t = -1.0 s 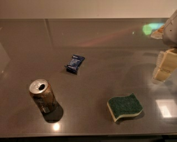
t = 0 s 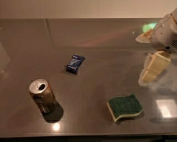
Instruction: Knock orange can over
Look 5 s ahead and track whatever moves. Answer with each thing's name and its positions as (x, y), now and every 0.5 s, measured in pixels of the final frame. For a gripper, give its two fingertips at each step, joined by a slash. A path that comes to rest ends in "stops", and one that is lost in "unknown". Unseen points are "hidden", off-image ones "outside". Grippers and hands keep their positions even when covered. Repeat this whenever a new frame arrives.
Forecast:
orange soda can: (43, 96) (43, 96) (43, 96) (43, 96) (43, 96) (43, 96) (43, 94) (43, 93) (45, 91) (62, 76) (79, 62)
robot gripper: (141, 84)/(136, 40) (125, 94)/(119, 47) (106, 105)/(99, 55) (84, 110)/(81, 61) (66, 111)/(68, 64) (51, 110)/(57, 68) (44, 107)/(50, 73) (37, 104)/(43, 79) (37, 99)/(43, 79) (55, 84)/(60, 66) (73, 68)/(77, 53)

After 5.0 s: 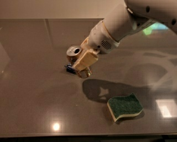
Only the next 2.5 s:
orange soda can: (79, 62) (102, 56) (118, 54) (121, 58) (116, 62) (110, 65)
robot gripper: (73, 68)/(77, 53) (97, 62)/(99, 48) (114, 60)/(115, 47) (118, 64)/(117, 50) (121, 69)/(117, 48) (123, 74)/(115, 45)

